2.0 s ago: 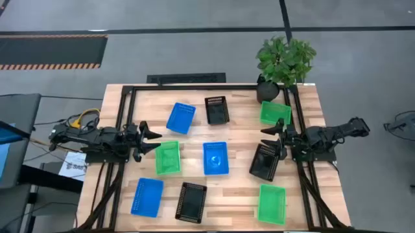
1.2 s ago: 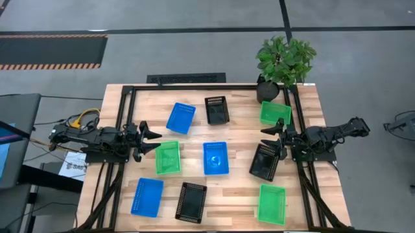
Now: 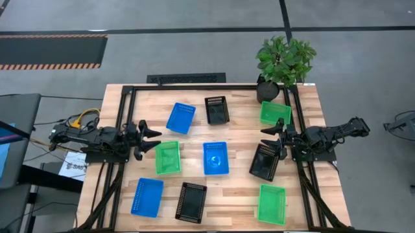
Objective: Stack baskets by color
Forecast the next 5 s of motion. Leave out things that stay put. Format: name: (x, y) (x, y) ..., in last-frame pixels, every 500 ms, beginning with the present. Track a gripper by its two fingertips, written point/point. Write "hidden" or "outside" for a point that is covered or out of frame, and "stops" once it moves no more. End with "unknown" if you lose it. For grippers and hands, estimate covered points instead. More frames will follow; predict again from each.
black plastic basket: (265, 162) (265, 162) (265, 162) (265, 162) (265, 162) (265, 162) (265, 162) (264, 162) (261, 162) (250, 161) (248, 161)
robot's left gripper: (161, 135)/(160, 142) (160, 130)/(159, 133) (158, 124)/(157, 124) (146, 113)/(139, 112) (143, 105)/(141, 105) (142, 101)/(143, 101) stops
robot's right gripper: (261, 140)/(260, 131) (265, 132)/(262, 128) (265, 129)/(263, 125) (286, 113)/(278, 111) (266, 128)/(271, 128) (271, 149)/(281, 149) (270, 160)/(281, 159) (272, 162)/(283, 162) (261, 163)/(271, 163) (247, 152)/(256, 151) (251, 143)/(260, 141)

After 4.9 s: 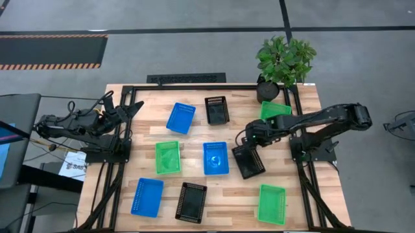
green plastic basket: (276, 114) (276, 114) (275, 115) (274, 116) (272, 119) (253, 111) (211, 119) (180, 135) (172, 144) (170, 150) (169, 152)
robot's right gripper: (248, 146)/(257, 144) (262, 130)/(271, 126) (269, 123)/(276, 116) (268, 127)/(273, 119) (271, 128)/(271, 128) (246, 119)/(246, 119) (213, 133)/(213, 133) (186, 141)/(186, 141) (179, 156)/(179, 156) stops

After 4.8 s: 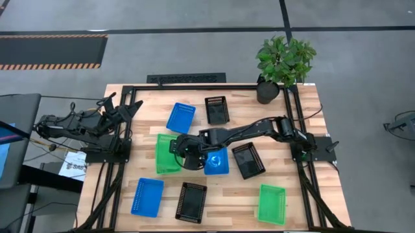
blue plastic basket: (181, 118) (181, 118) (181, 118) (181, 118) (181, 118) (181, 118) (181, 118) (181, 118) (182, 118) (185, 116) (190, 105)
blue plastic basket: (216, 158) (216, 158) (216, 158) (216, 158) (216, 158) (216, 158) (216, 158) (216, 158) (216, 159) (217, 163) (219, 173)
robot's right gripper: (178, 156)/(178, 155) (178, 152)/(176, 151) (176, 153)/(175, 153) (179, 153)/(177, 152) (181, 153)/(175, 150) (186, 133)/(183, 125) (191, 136)/(186, 129) (187, 134)/(183, 127) (188, 134)/(184, 129) (190, 132)/(188, 129) (184, 119)/(184, 119)

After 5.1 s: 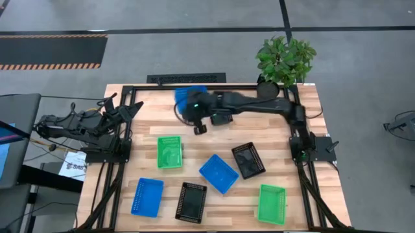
blue plastic basket: (191, 100) (231, 139) (226, 170) (224, 173) (224, 172) (224, 172) (222, 172) (221, 173) (220, 173) (220, 173) (217, 161)
blue plastic basket: (219, 173) (219, 173) (224, 175) (222, 175) (224, 174) (223, 174) (222, 174) (221, 174) (220, 174) (220, 174) (217, 161)
robot's right gripper: (185, 114)/(185, 114) (212, 139)/(212, 139) (207, 175)/(207, 175) (207, 174)/(207, 174) (207, 175)/(207, 174) (206, 175)/(209, 171) (228, 201)/(232, 198) (221, 201)/(225, 198) (217, 202)/(221, 199) (228, 203)/(232, 200) (215, 184)/(219, 181)

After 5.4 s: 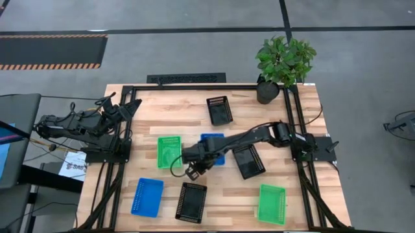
black plastic basket: (248, 161) (248, 161) (248, 161) (248, 161) (248, 161) (248, 161) (246, 155) (245, 151) stops
robot's right gripper: (200, 172)/(203, 169) (219, 175)/(222, 172) (235, 199)/(238, 197) (249, 172)/(252, 171) (255, 179)/(258, 178) (253, 184)/(256, 184) (246, 179)/(249, 178) (236, 171)/(239, 169) (231, 124)/(237, 123) (227, 115)/(235, 112) (229, 118)/(233, 116)

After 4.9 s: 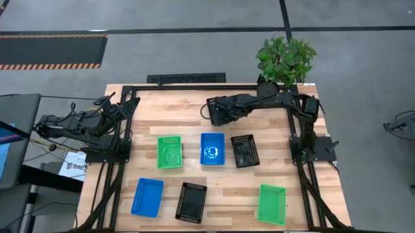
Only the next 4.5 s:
black plastic basket: (220, 111) (231, 124) (241, 137) (246, 145) (241, 147) (241, 148) stops
robot's right gripper: (228, 118)/(234, 116) (231, 111)/(231, 111) (257, 137)/(258, 137) (258, 153)/(259, 152) (255, 153)/(256, 153) (252, 155)/(254, 155) (251, 156)/(256, 155) (254, 152)/(262, 150) (253, 154)/(260, 153) (256, 154)/(257, 153)

